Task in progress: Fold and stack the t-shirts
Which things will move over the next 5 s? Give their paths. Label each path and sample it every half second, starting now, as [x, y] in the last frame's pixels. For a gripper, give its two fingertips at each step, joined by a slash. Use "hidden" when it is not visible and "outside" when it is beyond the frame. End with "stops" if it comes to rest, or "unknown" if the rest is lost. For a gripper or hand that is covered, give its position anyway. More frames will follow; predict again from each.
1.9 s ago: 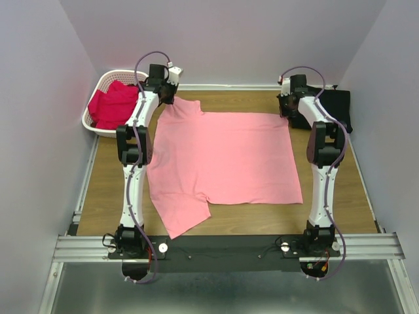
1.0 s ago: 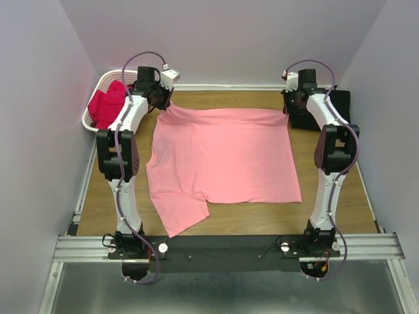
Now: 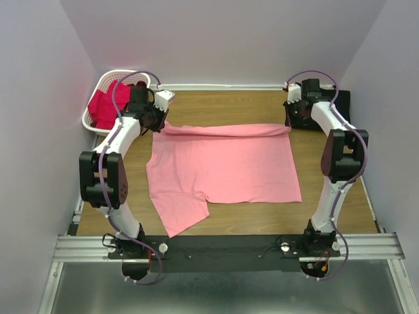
robot's left gripper: [163, 126]/[163, 126] [162, 145]/[162, 145] [162, 152]/[162, 152] [158, 126]/[164, 131] [160, 133]/[166, 137] [158, 148]/[164, 152] [162, 151]/[162, 151] [162, 154]/[162, 154] [162, 157]/[162, 157] [162, 157]/[162, 157] [160, 159]/[161, 161]
robot's right gripper: [286, 125]/[286, 125] [286, 132]/[286, 132] [286, 136]/[286, 136] [283, 134]/[292, 130] [282, 133]/[289, 130] [248, 120]/[254, 118] [200, 128]/[206, 125] [187, 136]/[193, 135] [180, 139]/[185, 138] [180, 142]/[180, 142] [184, 147]/[184, 147]

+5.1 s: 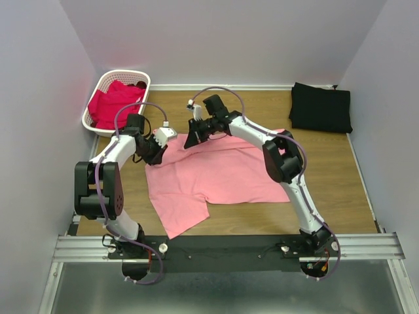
robot's left gripper: [160, 160]/[161, 162] [159, 151]/[163, 155] [161, 157]/[163, 160] [152, 139]/[157, 144] [153, 138]/[161, 142] [150, 138]/[157, 139] [147, 135]/[151, 136] [152, 137]/[157, 138] [154, 135]/[158, 136] [150, 135]/[150, 135] [144, 118]/[148, 119]
robot's right gripper: [184, 148]/[184, 148] [189, 166]/[189, 166] [190, 168]/[190, 168] [211, 131]/[217, 128] [253, 121]/[258, 120] [221, 135]/[225, 133] [214, 143]/[217, 141] [263, 127]/[268, 126] [274, 129]/[279, 128] stops

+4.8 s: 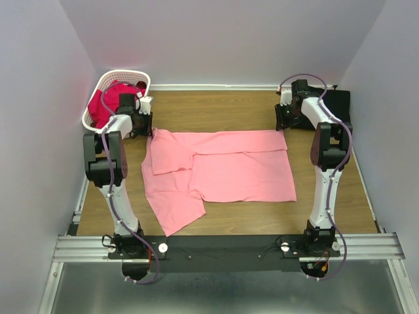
pink t-shirt: [214, 172] [214, 172] [214, 172] [214, 172] [214, 172] [214, 172] [214, 172] [212, 171] [209, 170] [211, 167] [214, 164]
robot's left gripper: [147, 133]/[151, 133] [150, 114]/[153, 115] [156, 124]/[160, 125] [151, 128]/[155, 129] [153, 128]/[158, 130] [151, 129]/[153, 130] [147, 129]/[147, 129] [144, 124]/[144, 124] [146, 125]/[146, 125] [145, 124]/[145, 124] [148, 118]/[148, 118]
robot's right gripper: [277, 130]/[281, 129] [274, 124]/[278, 124] [264, 127]/[269, 126] [266, 129]/[270, 128] [266, 129]/[270, 128] [266, 129]/[270, 128] [266, 129]/[270, 128] [266, 129]/[271, 127] [263, 131]/[271, 128] [277, 129]/[277, 129] [280, 127]/[280, 127]

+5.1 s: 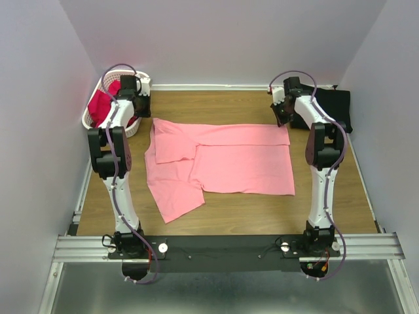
pink t-shirt: [214, 163] [214, 163] [214, 163] [216, 157] [216, 156] [216, 156] [216, 156] [216, 156] [217, 158] [218, 153] [218, 148]
robot's left gripper: [148, 115]/[150, 115] [153, 108]/[156, 109] [158, 127]/[158, 127] [155, 120]/[161, 122] [149, 131]/[159, 145] [153, 167]/[156, 175] [157, 174]/[159, 181] [158, 176]/[160, 184] [157, 185]/[157, 185] [152, 172]/[152, 172] [154, 151]/[154, 151]
robot's right gripper: [279, 126]/[280, 125] [273, 115]/[281, 112] [273, 133]/[279, 131] [268, 125]/[283, 119] [283, 151]/[294, 140] [289, 187]/[295, 180] [293, 184]/[294, 183] [294, 183]/[294, 183] [297, 182]/[297, 182] [303, 170]/[303, 170] [298, 151]/[298, 151]

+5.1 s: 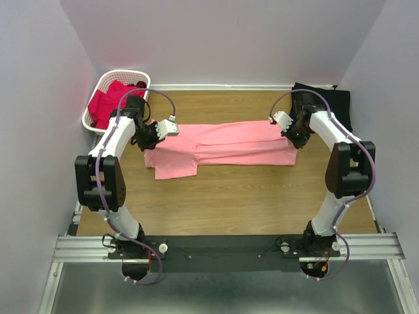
robot's left gripper: [154, 148]/[154, 148] [155, 149]/[155, 149] [146, 136]/[149, 142] [140, 160]/[146, 167] [142, 161]/[147, 168] [147, 166]/[147, 166] [144, 168]/[144, 168] [144, 167]/[146, 171] [151, 163]/[152, 167] [170, 174]/[170, 181] [167, 175]/[168, 182]
robot's right gripper: [297, 148]/[297, 148] [293, 140]/[293, 140] [290, 138]/[295, 131] [290, 152]/[300, 148] [287, 158]/[295, 157] [290, 158]/[290, 158] [297, 159]/[297, 159] [298, 159]/[298, 159] [297, 147]/[308, 143] [263, 152]/[270, 148] [250, 155]/[256, 152]

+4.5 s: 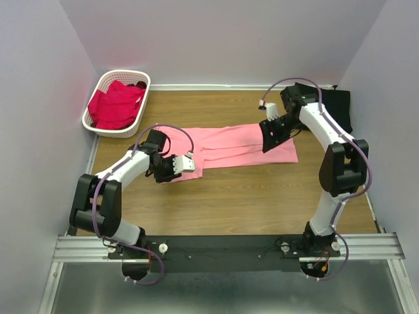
robot's left gripper: [170, 174]/[170, 181] [167, 175]/[168, 182] [168, 178]/[168, 178] [179, 134]/[179, 134] [183, 125]/[183, 125] [173, 131]/[173, 131] [167, 131]/[167, 131] [165, 142]/[166, 146] [183, 123]/[186, 131] [187, 133]/[188, 136] [191, 130]/[191, 130]
robot's right gripper: [262, 152]/[270, 148] [250, 155]/[256, 152] [251, 154]/[258, 151] [254, 153]/[261, 150] [255, 152]/[262, 150] [255, 151]/[262, 149] [255, 154]/[262, 151] [256, 153]/[263, 151] [259, 152]/[267, 149] [262, 151]/[269, 149] [263, 151]/[270, 148]

